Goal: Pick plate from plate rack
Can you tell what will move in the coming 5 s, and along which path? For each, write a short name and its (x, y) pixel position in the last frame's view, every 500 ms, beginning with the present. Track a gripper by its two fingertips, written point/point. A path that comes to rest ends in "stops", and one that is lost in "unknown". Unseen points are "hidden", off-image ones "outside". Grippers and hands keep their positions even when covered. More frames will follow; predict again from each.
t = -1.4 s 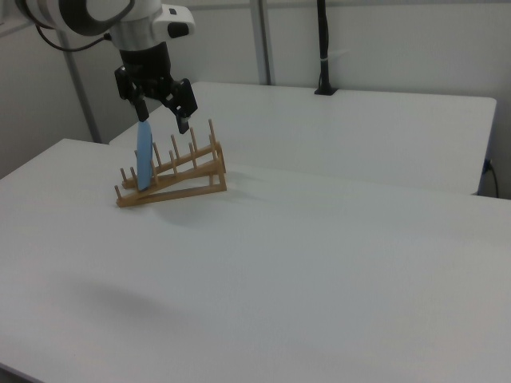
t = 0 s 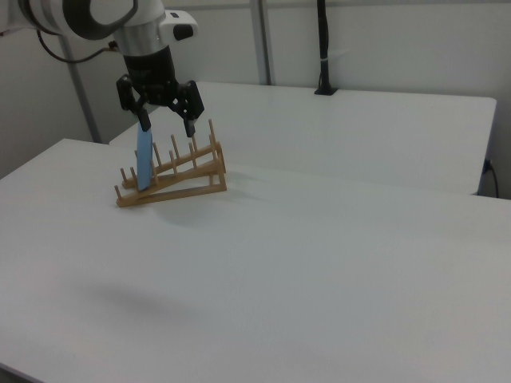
blue plate: (145, 154) (145, 154) (145, 154) (145, 154) (144, 152) (140, 135) (136, 118) (137, 113) (163, 162) (189, 210) (209, 251)
gripper: (188, 134)/(148, 129) (191, 113)/(153, 114) (167, 108)/(136, 108) (159, 128)/(133, 128) (145, 135)/(121, 134) (140, 138)/(136, 138) (144, 135)/(142, 135) (148, 102)/(147, 102) (176, 122)/(174, 122) (222, 179)/(219, 179) (254, 251)/(252, 251)

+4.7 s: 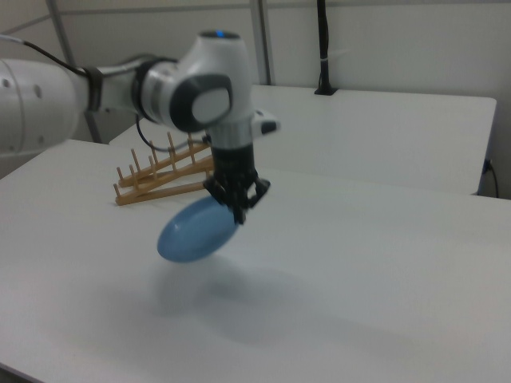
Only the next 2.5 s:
blue plate: (199, 228) (215, 265) (218, 274) stops
gripper: (237, 214)/(234, 214) (258, 265)/(255, 264) (266, 273)/(251, 270) (266, 202)/(231, 191) (185, 158)/(159, 145) (166, 144)/(135, 134)

